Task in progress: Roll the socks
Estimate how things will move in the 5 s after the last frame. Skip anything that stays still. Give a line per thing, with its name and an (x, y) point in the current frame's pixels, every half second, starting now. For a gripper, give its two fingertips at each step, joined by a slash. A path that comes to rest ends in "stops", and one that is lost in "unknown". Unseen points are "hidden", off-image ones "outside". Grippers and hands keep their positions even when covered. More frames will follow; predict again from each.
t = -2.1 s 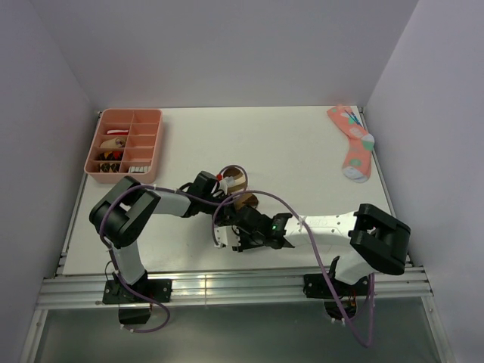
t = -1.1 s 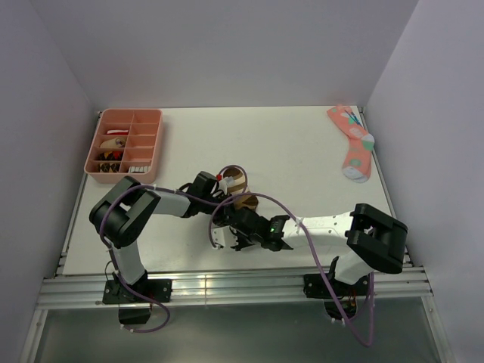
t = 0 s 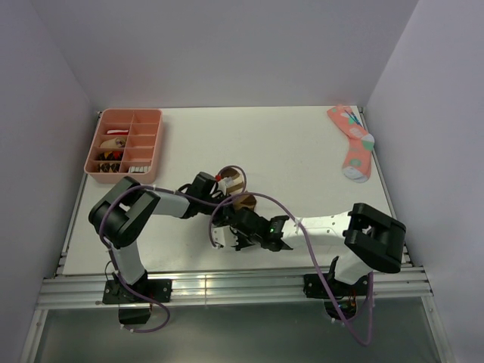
brown striped socks: (238, 194) (231, 204) (232, 211) (234, 213) (233, 213) (233, 214) stops
robot's left gripper: (240, 229)/(241, 229) (235, 233)/(239, 231) (222, 225)/(227, 223) (206, 219)/(211, 217) (214, 219)/(219, 221) (227, 226)/(233, 229) (235, 229)/(241, 232) (233, 231)/(239, 235) (237, 233)/(239, 234) stops
robot's right gripper: (244, 231)/(244, 228) (242, 234)/(242, 234) (247, 234)/(247, 233) (244, 236)/(244, 236) (241, 235)/(241, 235) (242, 237)/(242, 237) (242, 237)/(242, 237) (242, 236)/(242, 236) (242, 236)/(242, 236) (241, 230)/(243, 227) (254, 204)/(256, 201)

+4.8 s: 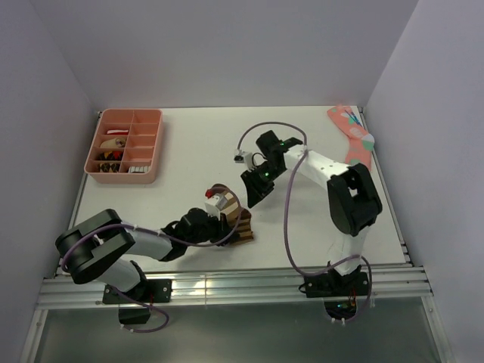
brown striped socks: (234, 216) (237, 217) (236, 220) (236, 220) (236, 219) (235, 220) (237, 223) (240, 225) (241, 224) (244, 225) (245, 225)
robot's left gripper: (238, 234)/(238, 234) (238, 232)/(239, 232) (237, 242)/(237, 242) (237, 243)/(238, 243) (237, 243)/(237, 243) (236, 243)/(238, 242) (231, 224)/(234, 222) (206, 218)/(209, 215) (217, 224)/(220, 224) (233, 223)/(238, 226) (242, 234)/(246, 237)
robot's right gripper: (248, 207)/(251, 204) (256, 215)/(258, 211) (248, 241)/(248, 233) (244, 252)/(243, 245) (243, 252)/(242, 244) (243, 249)/(242, 246) (246, 246)/(245, 243) (247, 247)/(246, 245) (247, 242)/(247, 241) stops

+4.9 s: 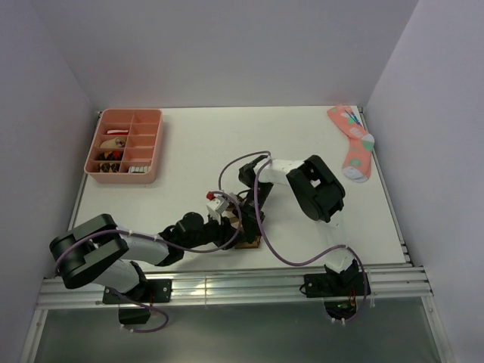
robot's left gripper: (241, 233)/(245, 236) (243, 236)/(247, 239) (243, 237)/(248, 241) (247, 239)/(249, 241) (252, 238)/(252, 238) (252, 238)/(252, 238) (252, 237)/(252, 237) (253, 239)/(253, 239) (253, 239)/(253, 239) (252, 238)/(252, 238) (244, 221)/(248, 220)
robot's right gripper: (249, 242)/(250, 241) (250, 243)/(251, 242) (252, 244)/(253, 244) (254, 244)/(254, 244) (254, 235)/(257, 231) (270, 200)/(276, 197) (278, 207)/(283, 199) (265, 238)/(265, 226) (263, 252)/(260, 239) (259, 247)/(259, 242) (255, 247)/(254, 243)

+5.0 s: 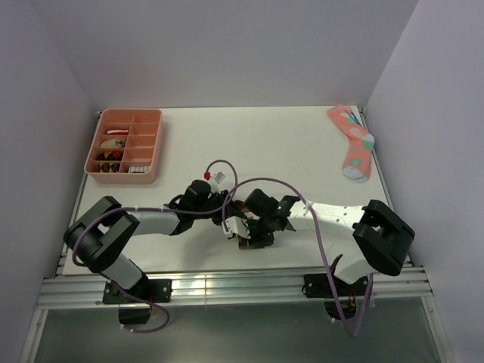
robot's left gripper: (242, 219)/(246, 218) (217, 218)/(220, 216) (220, 225)/(224, 226) (229, 230)/(236, 234) (241, 231)/(248, 236) (244, 234)/(251, 240) (247, 236)/(252, 240) (253, 238)/(253, 238) stops
robot's right gripper: (255, 247)/(254, 243) (252, 245)/(251, 242) (248, 242)/(249, 241) (248, 243)/(248, 242) (249, 243)/(250, 242) (252, 243)/(252, 242) (254, 243)/(255, 242) (257, 243)/(258, 241) (253, 210)/(257, 206) (267, 205)/(270, 197) (265, 242)/(265, 229)

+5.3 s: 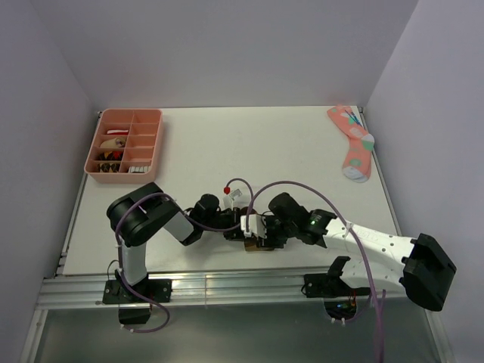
brown striped socks: (255, 231) (255, 230) (253, 230) (248, 229) (244, 229) (244, 230) (247, 233) (249, 235) stops
robot's left gripper: (255, 240)/(255, 240) (255, 240)/(255, 240) (255, 240)/(255, 240) (246, 235)/(246, 235) (227, 222)/(229, 222) (222, 222)/(228, 220) (239, 216)/(239, 216) (239, 215)/(239, 215) (233, 216)/(236, 215) (216, 229)/(219, 228) (234, 233)/(239, 236)
robot's right gripper: (263, 243)/(262, 229) (262, 252)/(260, 238) (261, 248)/(260, 241) (254, 247)/(253, 242) (252, 247)/(251, 241) (252, 247)/(251, 241) (252, 248)/(251, 243) (255, 251)/(253, 247) stops

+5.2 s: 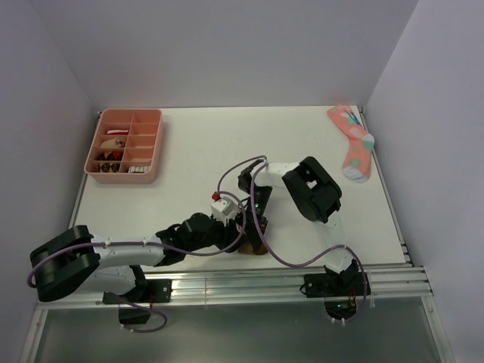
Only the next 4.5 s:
brown striped socks: (252, 237) (252, 237) (253, 237) (255, 237) (249, 237) (245, 238) (242, 239) (240, 240) (238, 240) (233, 242)
robot's left gripper: (241, 234)/(247, 239) (246, 238)/(252, 244) (251, 241)/(254, 244) (252, 240)/(254, 242) (246, 243)/(248, 244) (243, 242)/(245, 242) (241, 245)/(242, 244) (241, 245)/(241, 244) (239, 245)/(240, 245) (234, 245)/(235, 245)
robot's right gripper: (255, 250)/(255, 248) (256, 249)/(256, 248) (256, 248)/(257, 247) (256, 240)/(259, 237) (258, 219)/(261, 213) (263, 242)/(263, 229) (255, 250)/(252, 236) (255, 252)/(253, 238) (252, 256)/(250, 242) (243, 253)/(241, 243)

